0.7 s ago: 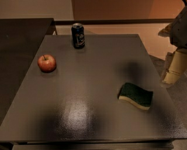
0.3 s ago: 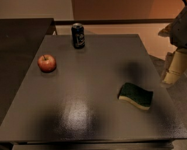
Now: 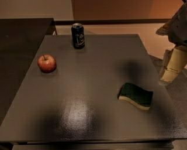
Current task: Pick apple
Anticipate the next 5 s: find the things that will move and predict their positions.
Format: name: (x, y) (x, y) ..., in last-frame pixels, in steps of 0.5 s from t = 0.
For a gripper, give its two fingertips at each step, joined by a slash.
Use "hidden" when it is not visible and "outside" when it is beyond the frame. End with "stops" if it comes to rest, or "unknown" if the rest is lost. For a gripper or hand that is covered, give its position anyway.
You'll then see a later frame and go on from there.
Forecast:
robot gripper: (163, 83)/(157, 32) (146, 78)/(142, 28) (128, 74)/(128, 29) (110, 72)/(114, 32) (93, 70)/(99, 35) (82, 73)/(88, 40) (72, 74)/(78, 42) (63, 75)/(68, 44) (57, 77)/(62, 46) (52, 78)/(57, 47) (50, 75)/(54, 49)

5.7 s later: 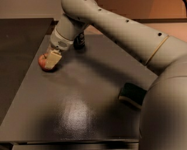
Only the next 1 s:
red apple: (48, 62) (48, 58) (47, 51)
robot gripper: (49, 68)/(50, 53) (49, 64)/(51, 49) (49, 57)/(50, 42)

